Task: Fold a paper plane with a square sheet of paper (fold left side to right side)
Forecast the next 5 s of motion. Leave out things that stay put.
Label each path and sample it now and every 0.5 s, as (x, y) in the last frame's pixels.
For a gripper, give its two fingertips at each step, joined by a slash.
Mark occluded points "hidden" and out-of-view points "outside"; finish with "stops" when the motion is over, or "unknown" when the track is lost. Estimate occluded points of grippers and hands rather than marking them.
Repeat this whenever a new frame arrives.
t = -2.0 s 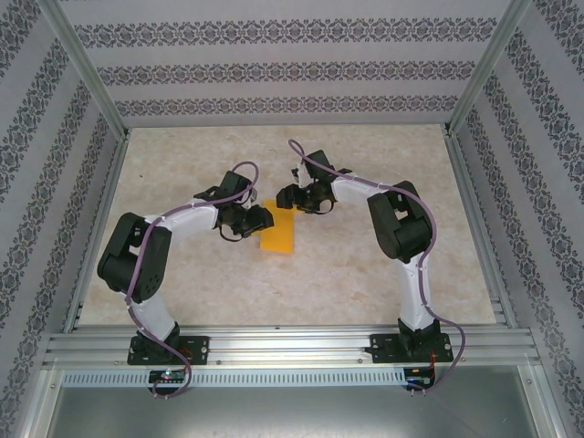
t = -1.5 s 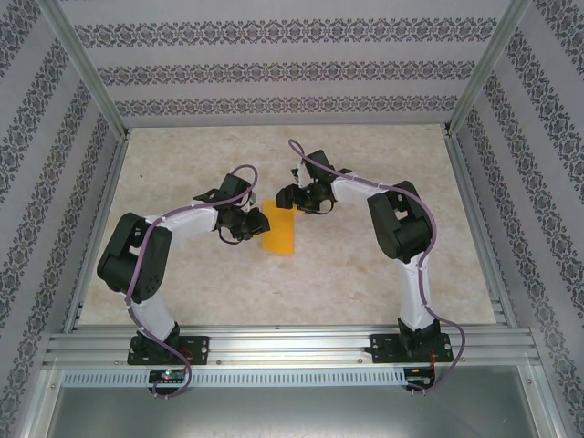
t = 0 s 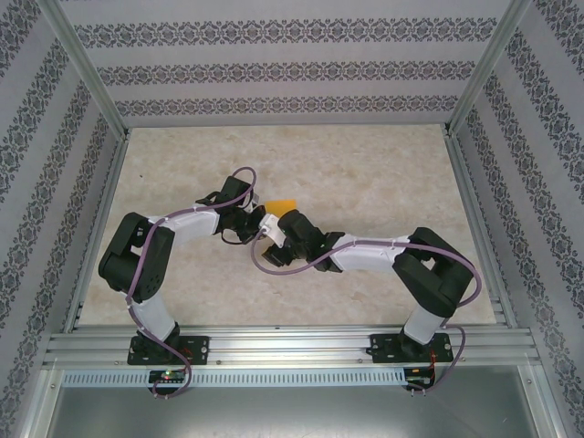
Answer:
robot's left gripper: (273, 232)/(273, 231) (273, 232)/(273, 232) (254, 233)/(264, 225) (270, 208)/(274, 205) (280, 213)/(284, 211) stops
robot's right gripper: (266, 251)/(276, 235) (272, 245)/(272, 245) (270, 248)/(270, 248) (272, 246)/(272, 246) (272, 248)/(272, 248) (278, 239)/(278, 239) (287, 235)/(287, 235) (290, 230)/(290, 230) stops

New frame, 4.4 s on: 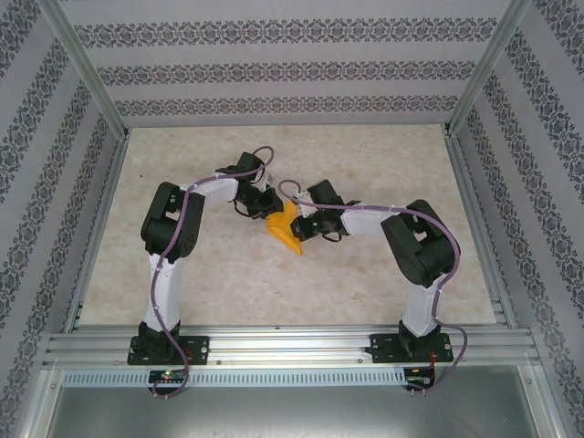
robot's left gripper: (279, 215)/(282, 213) (279, 215)/(282, 213) (279, 215)/(282, 213) (279, 215)/(282, 213) (279, 215)/(282, 213) (279, 215)/(282, 213) (279, 215)/(282, 213) (275, 210)/(282, 206) (273, 215)/(277, 213) (285, 225)/(288, 222) (281, 231)/(284, 229)

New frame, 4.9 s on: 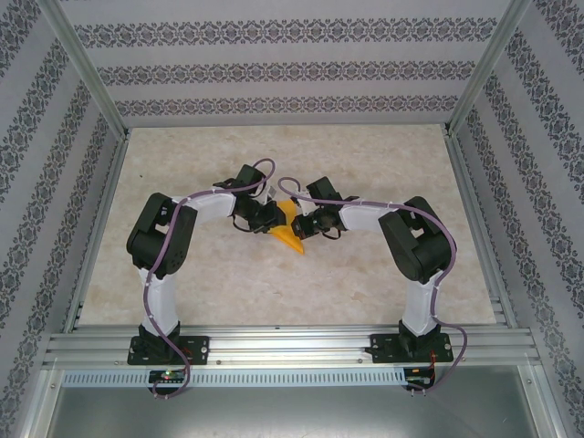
robot's right gripper: (293, 231)/(293, 231) (293, 231)/(293, 231) (298, 214)/(305, 213) (286, 251)/(287, 251) (283, 244)/(284, 244) (290, 246)/(290, 247) (294, 248)/(294, 248) (306, 255)/(306, 255) (311, 248)/(312, 248) (300, 255)/(300, 255) (304, 251)/(304, 251)

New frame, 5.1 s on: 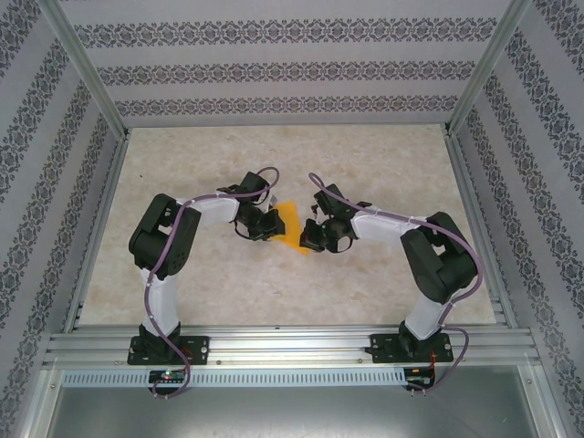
robot's left gripper: (280, 237)/(283, 235) (280, 236)/(283, 235) (293, 244)/(294, 244) (294, 248)/(296, 247) (292, 246)/(294, 245) (270, 230)/(273, 228) (250, 217)/(260, 211) (250, 236)/(263, 228) (255, 240)/(269, 232) (262, 239)/(276, 231) (274, 233)/(283, 228)
robot's right gripper: (301, 247)/(301, 247) (301, 252)/(301, 253) (301, 252)/(301, 253) (301, 253)/(301, 253) (301, 253)/(301, 253) (301, 253)/(301, 253) (301, 240)/(306, 241) (294, 221)/(305, 221) (293, 229)/(298, 229) (298, 228)/(299, 228) (298, 227)/(299, 227)

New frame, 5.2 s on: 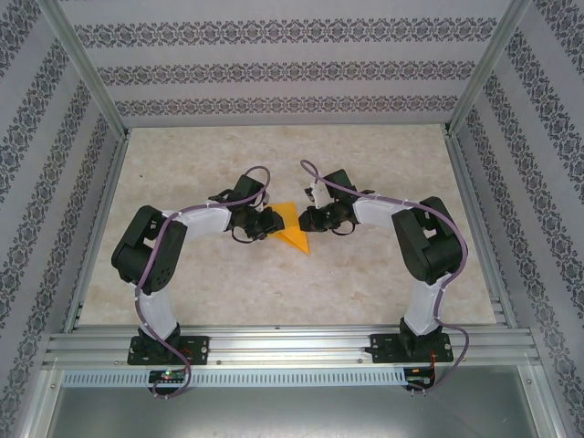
robot's left gripper: (277, 232)/(283, 229) (279, 231)/(280, 230) (280, 231)/(281, 231) (280, 230)/(282, 229) (280, 229)/(282, 228) (281, 227)/(284, 225) (278, 224)/(286, 219) (252, 208)/(267, 198) (270, 236)/(279, 231) (279, 229)/(286, 224) (280, 232)/(288, 227)
robot's right gripper: (298, 227)/(300, 227) (305, 225)/(314, 224) (292, 248)/(303, 242) (292, 249)/(302, 243) (294, 248)/(302, 244) (294, 248)/(301, 244) (296, 247)/(301, 245) stops

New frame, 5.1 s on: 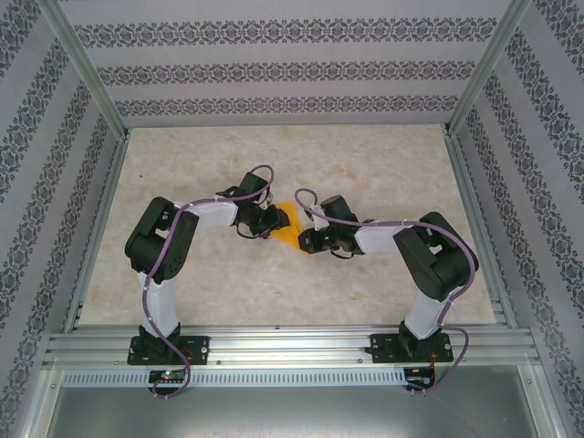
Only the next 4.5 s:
robot's right gripper: (298, 243)/(300, 243) (299, 236)/(306, 236) (293, 231)/(300, 231) (293, 240)/(298, 240) (294, 239)/(295, 239) (294, 240)/(295, 240) (294, 240)/(296, 240) (295, 235)/(299, 235) (294, 217)/(299, 217) (292, 218)/(296, 219)

